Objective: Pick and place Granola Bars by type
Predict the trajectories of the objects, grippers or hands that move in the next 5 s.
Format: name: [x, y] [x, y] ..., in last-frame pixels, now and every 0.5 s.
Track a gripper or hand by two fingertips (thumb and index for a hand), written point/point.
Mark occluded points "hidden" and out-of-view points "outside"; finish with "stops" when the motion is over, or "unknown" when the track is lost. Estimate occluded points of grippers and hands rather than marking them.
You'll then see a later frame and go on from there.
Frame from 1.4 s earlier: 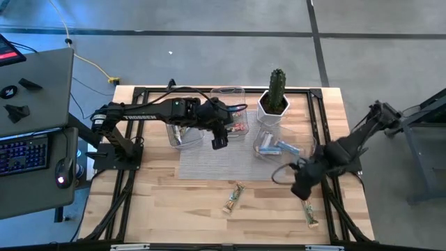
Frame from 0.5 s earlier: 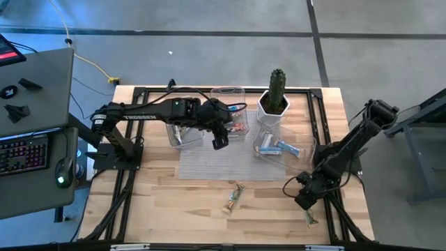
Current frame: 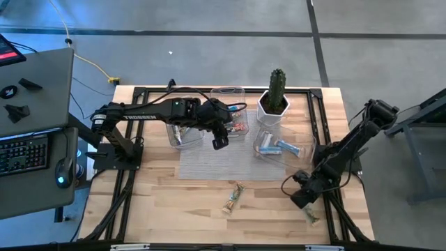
green granola bar: [308, 210] [302, 214] [297, 218] [272, 211] hidden hidden hidden hidden [277, 145] stops
robot's left gripper: [228, 120]/[231, 130] [227, 120]/[230, 131] [227, 120]/[230, 131] [228, 120]/[231, 130] [228, 120]/[231, 130] [227, 120]/[230, 131] [225, 126]/[228, 135] [213, 144]/[216, 154] [206, 151]/[210, 161] stops
robot's right gripper: [300, 202]/[304, 198] [304, 208]/[307, 204] [307, 214]/[307, 214] [273, 211]/[273, 211] [273, 159]/[273, 159] [289, 140]/[289, 140] [271, 143]/[271, 143] [255, 150]/[255, 149] [237, 177]/[235, 169] [238, 201]/[232, 193] [237, 199]/[232, 192]

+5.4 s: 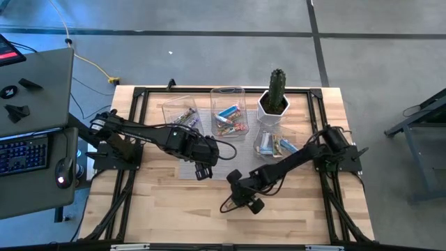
green granola bar: [235, 196] [256, 163] [265, 155] [273, 148] [273, 149] [273, 150] [273, 151] [273, 151] [274, 148] stops
robot's left gripper: [205, 150]/[209, 161] [206, 150]/[209, 161] [206, 150]/[210, 160] [207, 150]/[211, 160] [207, 148]/[211, 158] [207, 148]/[210, 158] [207, 148]/[211, 158] [216, 152]/[220, 162] [228, 153]/[232, 163] stops
robot's right gripper: [238, 196]/[236, 193] [257, 168]/[255, 163] [285, 145]/[287, 141] [285, 156]/[287, 153] [280, 156]/[281, 152] [280, 159]/[281, 155] [279, 159]/[281, 155] [278, 157]/[279, 153] [278, 152]/[280, 149] [276, 149]/[280, 143] [272, 153]/[274, 141]

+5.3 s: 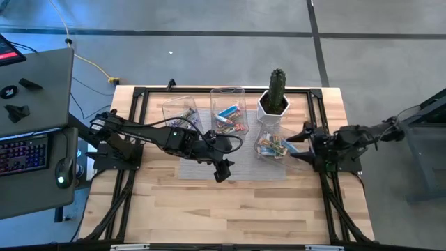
robot's left gripper: [230, 153]/[234, 163] [231, 155]/[232, 166] [221, 136]/[226, 147] [172, 105]/[179, 114] [165, 118]/[169, 125] [173, 132]/[175, 139] [173, 135]/[173, 144] stops

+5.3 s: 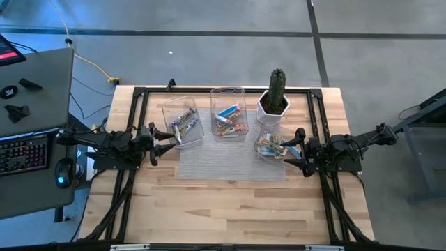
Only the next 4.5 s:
gloved hand: outside outside outside outside outside outside [41, 167]/[56, 162] [47, 167]/[60, 161] [52, 166]/[64, 160] [56, 165]/[67, 159]

